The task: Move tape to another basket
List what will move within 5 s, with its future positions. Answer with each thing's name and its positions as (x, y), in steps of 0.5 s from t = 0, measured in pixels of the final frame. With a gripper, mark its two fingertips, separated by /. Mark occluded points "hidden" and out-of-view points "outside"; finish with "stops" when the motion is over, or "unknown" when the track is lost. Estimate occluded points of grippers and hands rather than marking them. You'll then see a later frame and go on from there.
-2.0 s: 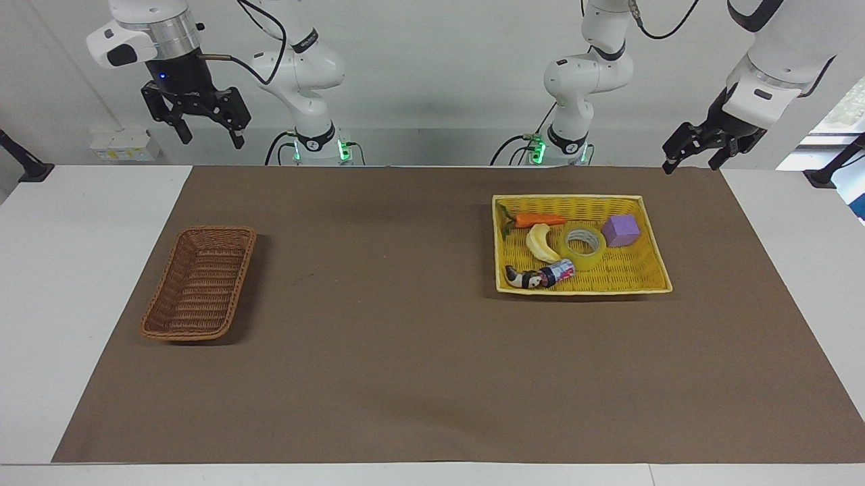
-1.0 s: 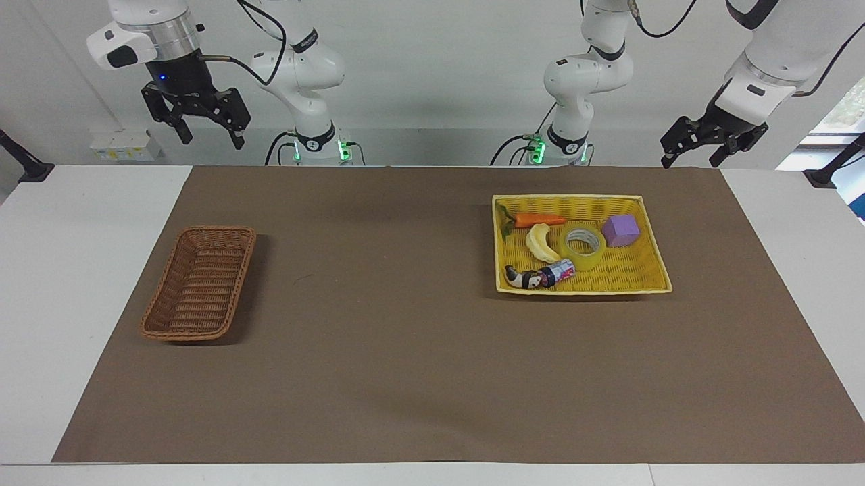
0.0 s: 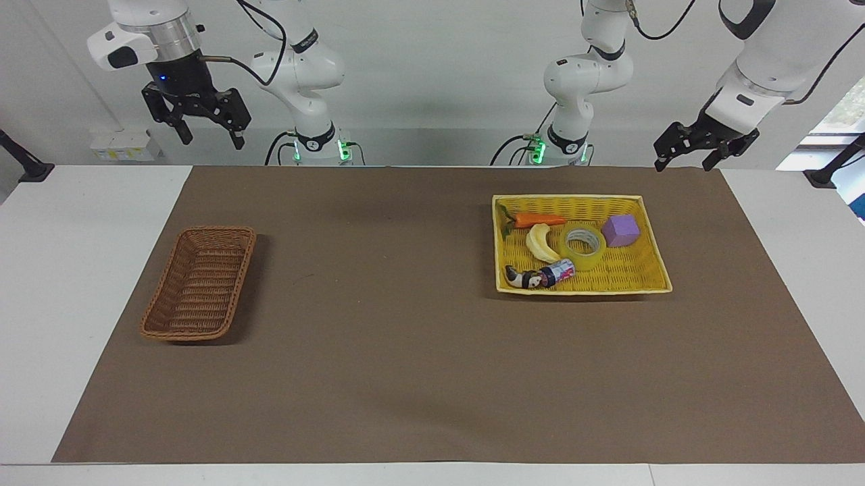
robot's left gripper: (658, 171)/(702, 170) (655, 176)/(700, 176) (653, 178)/(698, 178) (642, 197)/(684, 197) (630, 208)/(672, 209) (612, 217)/(653, 225) (616, 224)/(656, 236) (603, 231)/(639, 243) (580, 241)/(609, 251) (591, 249)/(599, 252) (617, 229)/(627, 232)

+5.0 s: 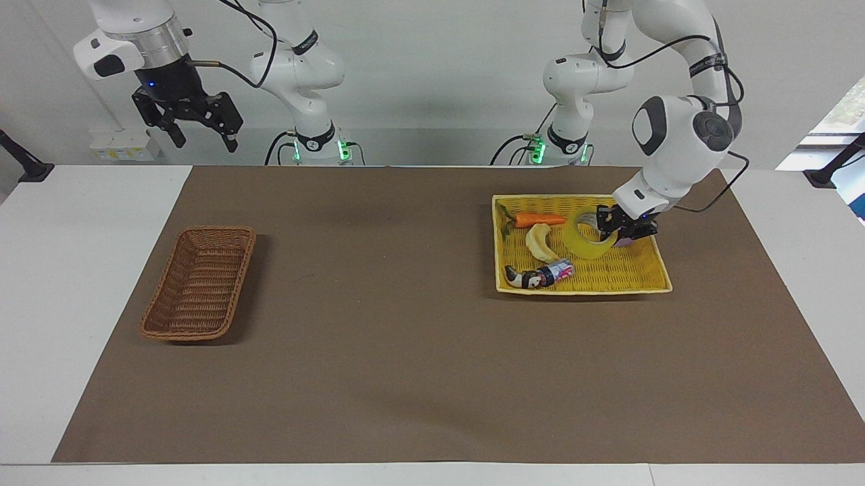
yellow tape roll: (588, 234) (597, 215) (555, 200) (487, 182) (444, 166) (433, 161) (429, 159) (417, 160) (367, 169) (266, 201) (215, 240)
robot's left gripper: (613, 232)/(623, 234) (611, 224)/(620, 225) (571, 207)/(579, 209) (500, 195)/(508, 199) (452, 175)/(460, 181) (444, 170)/(452, 175) (437, 160)/(461, 176) (450, 153)/(478, 173) (508, 186)/(541, 198) (583, 211)/(619, 215) (598, 211)/(638, 212)
robot's right gripper: (189, 143)/(238, 147) (254, 155)/(303, 148) (331, 158)/(377, 143) (392, 157)/(435, 138) (405, 165)/(445, 144) (409, 166)/(432, 153) (417, 162)/(417, 162) (408, 165)/(408, 165) (333, 182)/(333, 182) (239, 206)/(239, 206) (205, 256)/(205, 256)

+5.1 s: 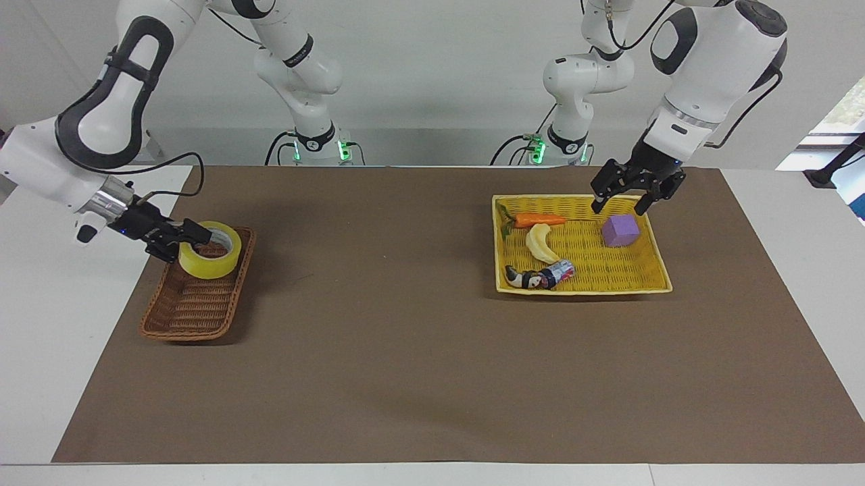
yellow tape roll: (210, 250) (207, 263) (208, 274) (205, 278) (201, 285) stops
robot's left gripper: (607, 212)/(648, 212) (666, 207)/(707, 206) (670, 193)/(714, 192) (665, 189)/(711, 190) stops
robot's right gripper: (203, 261)/(203, 261) (203, 273)/(204, 273) (194, 278)/(210, 270) (179, 282)/(204, 267) (137, 298)/(179, 285) (157, 270)/(203, 265) (207, 227)/(252, 231) (198, 171)/(243, 175) (194, 145)/(240, 147) stops

